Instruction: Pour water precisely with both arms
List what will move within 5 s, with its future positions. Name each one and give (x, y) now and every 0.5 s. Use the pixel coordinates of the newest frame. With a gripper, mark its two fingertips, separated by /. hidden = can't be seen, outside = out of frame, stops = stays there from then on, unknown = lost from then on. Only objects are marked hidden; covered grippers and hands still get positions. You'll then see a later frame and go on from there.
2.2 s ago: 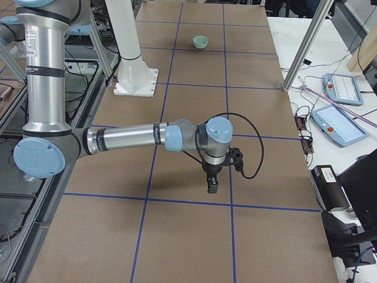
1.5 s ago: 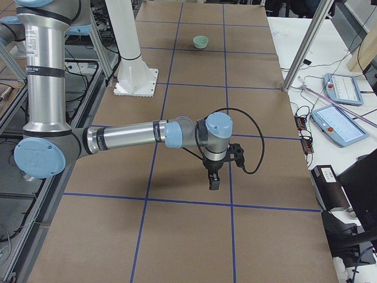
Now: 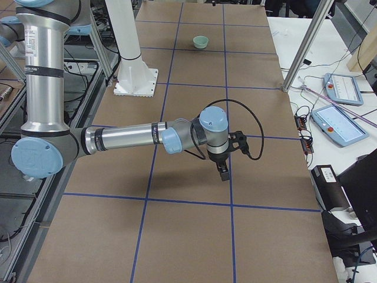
light green bowl: (201, 42) (201, 42) (201, 42) (201, 42) (201, 43) (202, 44) (208, 52) (214, 63) (213, 74) (213, 84) (213, 84)
robot's left gripper: (217, 4)/(213, 7) (212, 19)/(210, 23) (207, 30)/(206, 34) (205, 35)/(203, 39) (202, 40)/(202, 41) (201, 41)/(201, 41) (210, 48)/(210, 48) (214, 64)/(214, 64) (215, 76)/(215, 76) (214, 77)/(213, 78) (218, 56)/(217, 62)

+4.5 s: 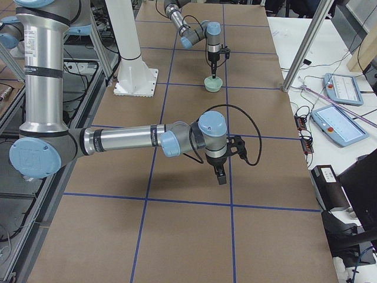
robot's left gripper: (213, 77)/(213, 78) (218, 59)/(217, 65) (220, 25)/(216, 31) (223, 2)/(217, 8) outside/(215, 0) stops
robot's right gripper: (216, 163)/(221, 181) (217, 161)/(223, 179) (217, 146)/(221, 164) (214, 121)/(214, 137) (207, 120)/(203, 133) (206, 129)/(199, 142) (209, 137)/(202, 149) (212, 140)/(205, 152) (215, 146)/(208, 158) (223, 149)/(216, 160) (227, 153)/(221, 163)

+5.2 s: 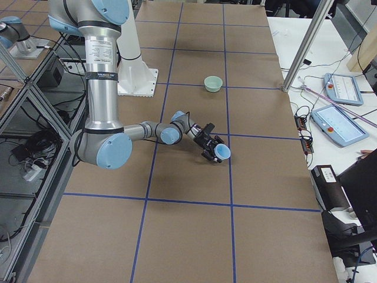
light blue cup: (221, 152) (225, 139) (226, 124) (221, 108) (215, 92) (211, 85) (208, 85) (205, 83) (203, 81) (203, 78) (206, 76)
robot's left gripper: outside/(213, 1) outside/(212, 1) outside stops
robot's right gripper: (228, 154)/(222, 162) (232, 141)/(228, 150) (230, 123)/(229, 133) (224, 104)/(226, 113) (213, 87)/(219, 94) (209, 84)/(217, 88) (206, 84)/(214, 88) (203, 83)/(210, 88) (201, 81)/(207, 86) (202, 78)/(207, 84) (202, 76)/(207, 81)

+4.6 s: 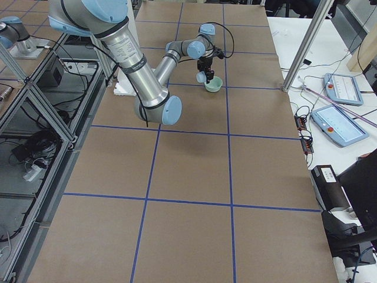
light blue cup: (203, 77) (207, 76) (210, 75) (216, 81) (225, 94) (234, 108) (229, 117) (224, 127) (219, 136) (217, 138) (216, 139)
robot's right gripper: (202, 78)/(207, 83) (202, 75)/(208, 81) (205, 74)/(211, 80) (217, 77)/(223, 85) (225, 88)/(229, 97) (235, 107)/(236, 117) (233, 124)/(232, 134) (228, 134)/(226, 143) (224, 136)/(222, 145) (224, 132)/(221, 144) (225, 124)/(222, 136)

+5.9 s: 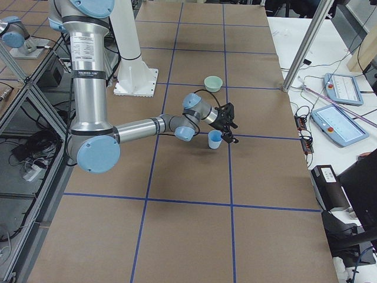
robot's left gripper: outside outside outside outside (228, 2)/(226, 6) (229, 15)/(226, 19) (225, 41)/(224, 45) (217, 62)/(219, 68) (215, 73)/(217, 79) (212, 79)/(213, 82) (212, 80)/(212, 80)
robot's right gripper: (237, 128)/(237, 142) (238, 146)/(242, 160) (232, 158)/(239, 176) (213, 176)/(218, 196) (208, 181)/(213, 202) (208, 181)/(213, 202) (208, 185)/(214, 205) (208, 189)/(214, 209) stops

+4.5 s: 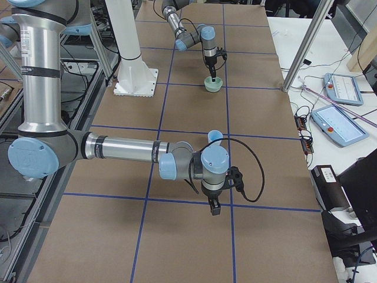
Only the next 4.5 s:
light green bowl: (213, 84) (215, 79) (216, 73) (215, 51) (214, 45) (212, 39) (210, 34) stops
robot's left gripper: (212, 78)/(213, 82) (212, 80)/(212, 81) (214, 69)/(214, 69) (215, 47)/(215, 47) (213, 34)/(213, 34) (212, 30)/(212, 30) (213, 29)/(211, 30) (219, 18)/(216, 21) (223, 6)/(220, 10) outside

